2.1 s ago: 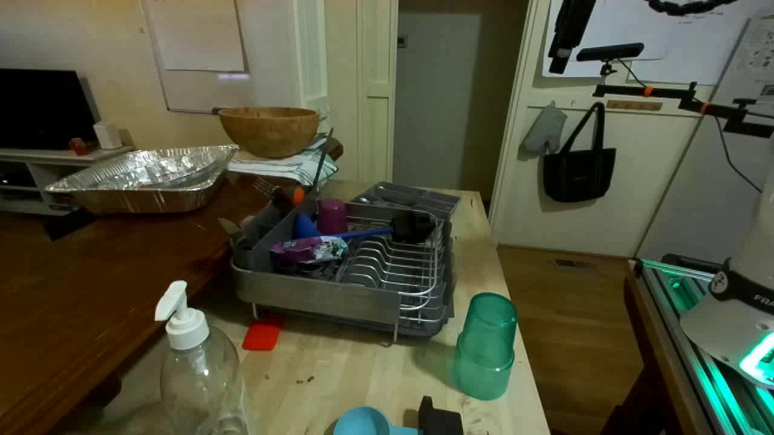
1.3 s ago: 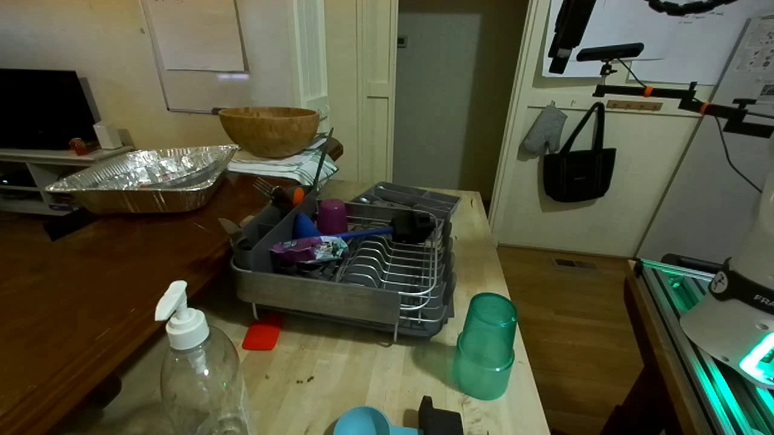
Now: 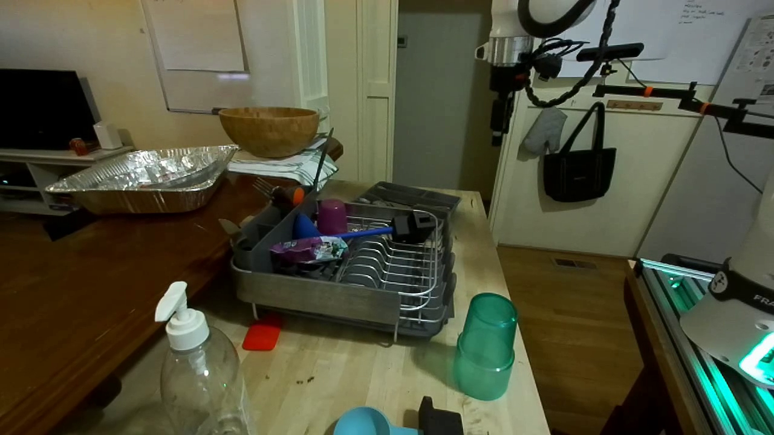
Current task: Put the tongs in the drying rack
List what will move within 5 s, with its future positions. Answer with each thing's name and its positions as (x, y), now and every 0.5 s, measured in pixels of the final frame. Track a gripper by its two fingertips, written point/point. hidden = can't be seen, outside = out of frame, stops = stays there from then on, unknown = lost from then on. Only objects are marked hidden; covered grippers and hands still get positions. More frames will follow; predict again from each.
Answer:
gripper: (503, 133)/(497, 146) (497, 135)/(491, 148) (467, 147)/(456, 158) (435, 166)/(420, 174) (432, 165)/(416, 174) (419, 179)/(404, 187) (405, 200)/(391, 207) (394, 203)/(384, 209) (392, 205)/(383, 212) (392, 210)/(384, 214) (399, 213)/(394, 213)

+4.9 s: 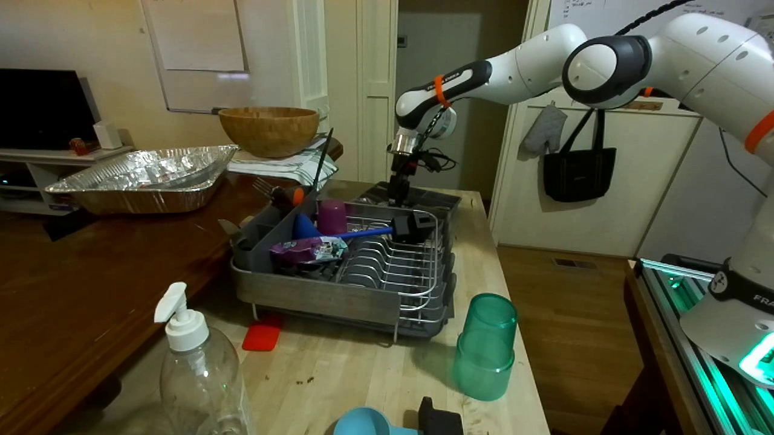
metal spoon-tipped tongs: (398, 202) (401, 200) (401, 194) (390, 179) (383, 160) (370, 145) (364, 141) (347, 136) (335, 110) (322, 83) (314, 77)
gripper: (397, 212)/(392, 213) (398, 216)/(396, 215) (394, 209)/(392, 209) (386, 185)/(385, 185) (379, 164)/(378, 164) (361, 150)/(360, 150) (358, 147)/(357, 147) (336, 142)/(335, 142) (327, 117)/(325, 117) (313, 77)/(312, 77) (299, 73)/(300, 74)

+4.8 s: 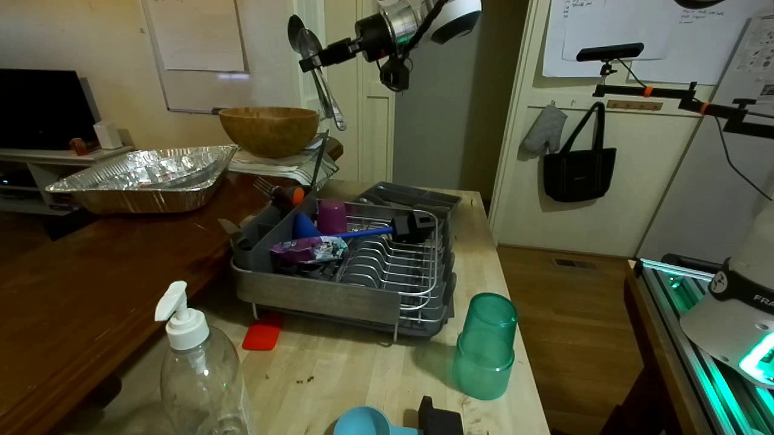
metal spoon-tipped tongs: (314, 68) (314, 90) (314, 111) (310, 113) (300, 118) (291, 130) (285, 137) (281, 141) (277, 147) (273, 153) (270, 155)
gripper: (300, 69)/(301, 70) (306, 97)/(309, 98) (297, 113)/(300, 114) (294, 119)/(297, 120) (284, 115)/(288, 115) (276, 133)/(280, 133) (270, 138)/(274, 139) (263, 139)/(266, 140) (254, 146)/(257, 146) (253, 152)/(255, 153) (260, 164)/(262, 165)

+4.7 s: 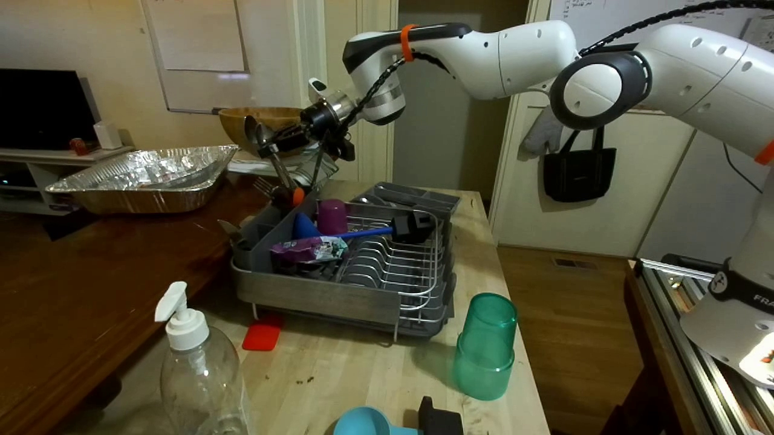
metal spoon-tipped tongs: (271, 156) (268, 153) (266, 151) (265, 149) (278, 151) (284, 151) (283, 147) (280, 145) (275, 141) (276, 156) (271, 172)
gripper: (258, 156)/(259, 157) (259, 166)/(260, 167) (256, 158)/(256, 159) (251, 150)/(252, 151) (266, 155)/(267, 156) (272, 152)/(272, 153) (271, 148)/(271, 149) (271, 145)/(271, 146) (261, 134)/(259, 135) (264, 156)/(263, 157) (265, 158)/(262, 160)

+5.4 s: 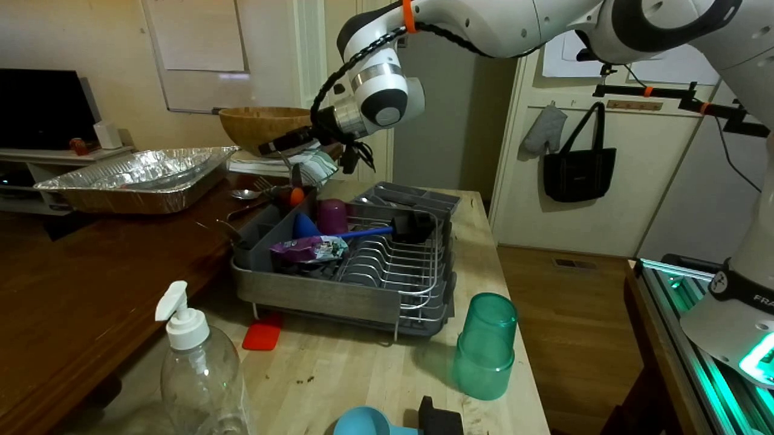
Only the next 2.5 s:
gripper: (271, 146)/(260, 151) (274, 129)/(260, 134) (274, 145)/(267, 151) (273, 147)/(276, 153) (281, 157)/(287, 164) (286, 162)/(308, 167)

